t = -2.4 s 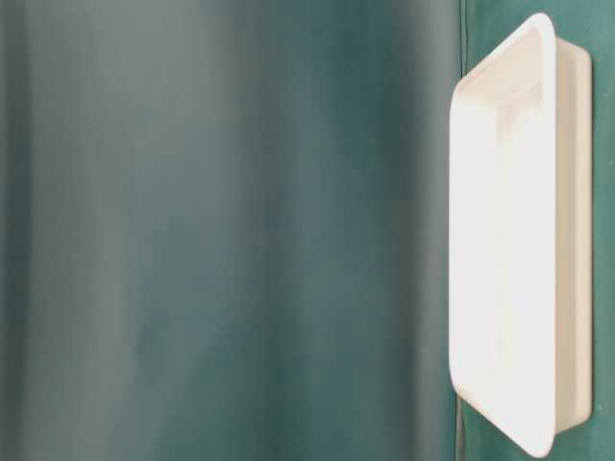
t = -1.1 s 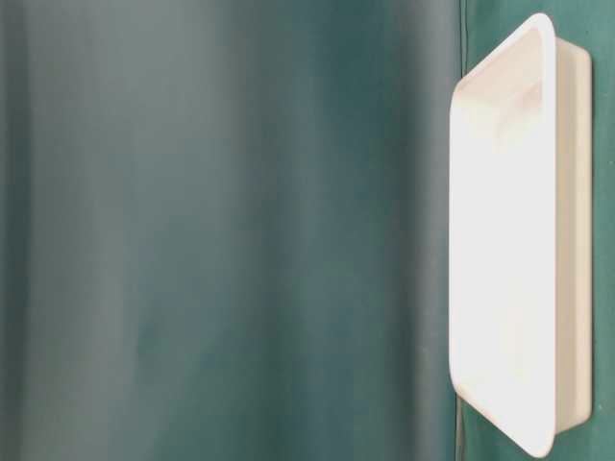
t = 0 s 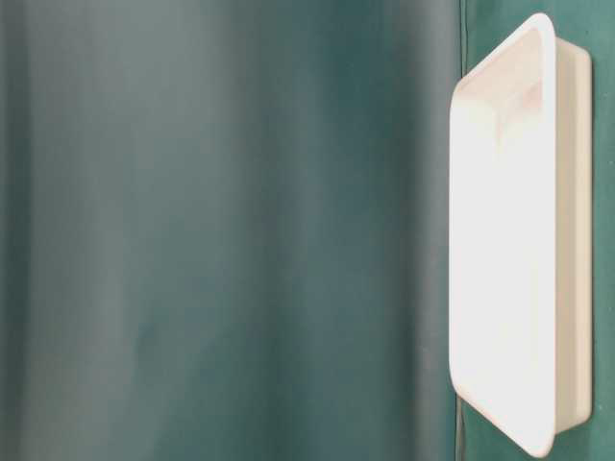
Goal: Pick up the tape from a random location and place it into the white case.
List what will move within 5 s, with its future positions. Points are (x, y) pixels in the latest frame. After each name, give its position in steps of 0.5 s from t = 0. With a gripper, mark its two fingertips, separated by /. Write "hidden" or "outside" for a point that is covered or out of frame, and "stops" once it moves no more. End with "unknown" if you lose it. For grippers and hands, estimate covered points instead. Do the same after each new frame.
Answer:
left gripper: outside outside (108, 246)/(149, 408) (150, 235)/(170, 401) (347, 229)/(400, 363) (398, 224)/(461, 346) (399, 216)/(463, 335) (397, 204)/(463, 322) outside outside outside

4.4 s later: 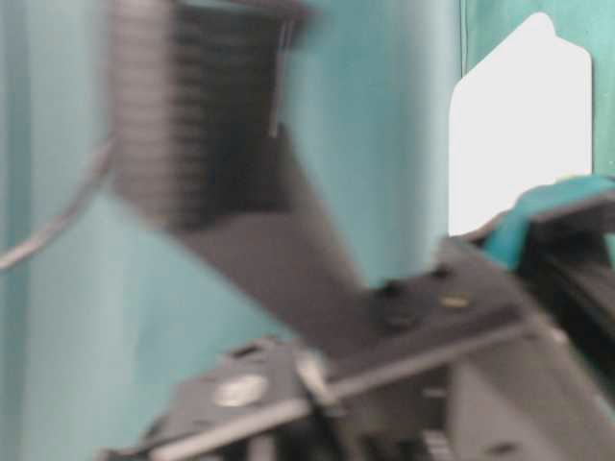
yellow tape roll: hidden hidden hidden hidden hidden hidden (82, 399) (83, 397) (85, 395) (95, 385) (145, 350)
left gripper: outside outside outside outside outside outside (152, 331)/(133, 399) (155, 330)/(137, 399) (157, 328)/(140, 398) (168, 321)/(152, 385) (213, 303)/(205, 343)

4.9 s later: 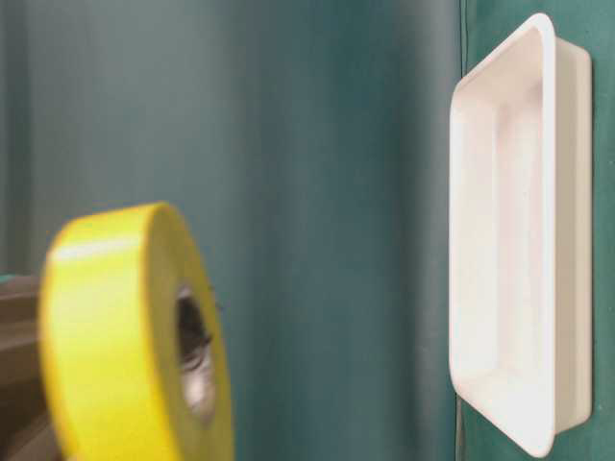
yellow tape roll: (136, 350) (175, 350) (213, 351) (252, 352) (259, 250) (262, 244) (270, 247) (278, 249) (340, 256) (448, 261) (501, 257)
left gripper: (209, 300)/(202, 341) (225, 318)/(219, 349) (240, 336)/(236, 357) (256, 353)/(254, 365) (264, 252)/(262, 261) (267, 246)/(265, 255) (275, 248)/(273, 258) (282, 251)/(280, 260) (345, 257)/(343, 265) (456, 261)/(454, 267) (508, 257)/(506, 264)

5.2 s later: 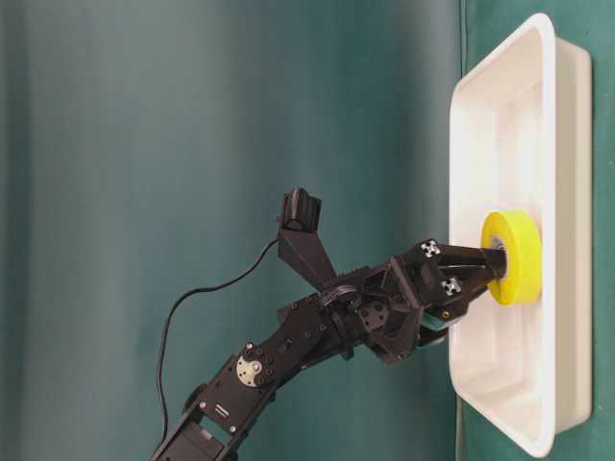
yellow tape roll: (512, 256) (528, 247) stops
left gripper: (519, 256)/(517, 263) (517, 246)/(520, 251) (509, 245)/(512, 250) (457, 248)/(461, 254) (397, 251)/(403, 258) (338, 254)/(346, 263) (250, 361)/(257, 371) outside outside outside outside

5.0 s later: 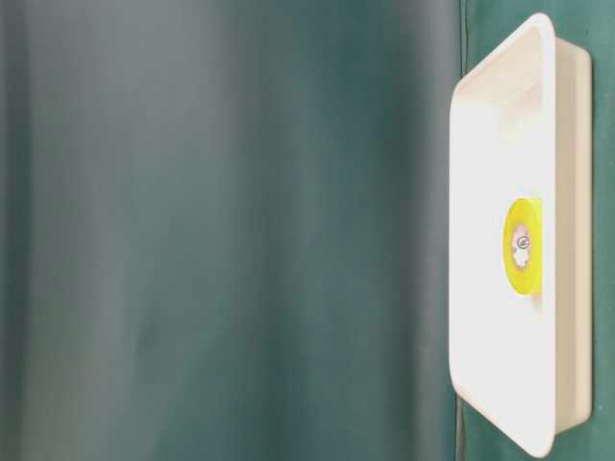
right gripper: outside outside (286, 202)/(313, 148) (286, 377)/(322, 368) (382, 404)/(447, 399) (506, 384)/(604, 367) (509, 388)/(606, 371) (506, 393)/(605, 377) outside outside outside

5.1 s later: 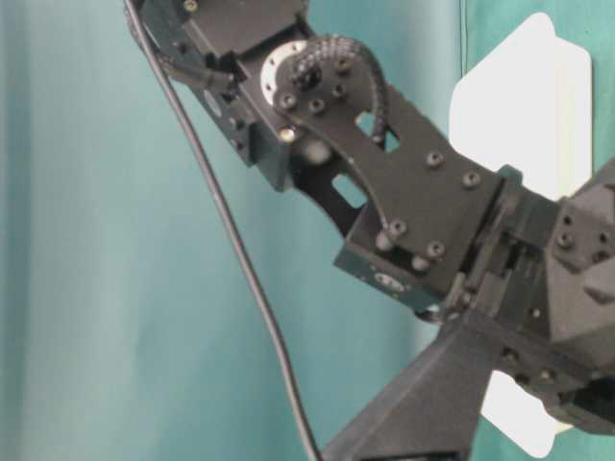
black tape roll: hidden hidden hidden hidden (550, 392) (414, 372) (300, 353) (205, 335) (206, 333) (208, 331) (231, 305)
right gripper: outside outside outside outside (550, 396)/(600, 396) (416, 378)/(447, 376) (301, 358)/(320, 352) (204, 338)/(213, 329) (206, 335)/(215, 327) (208, 333)/(217, 325) (231, 312)/(239, 309)

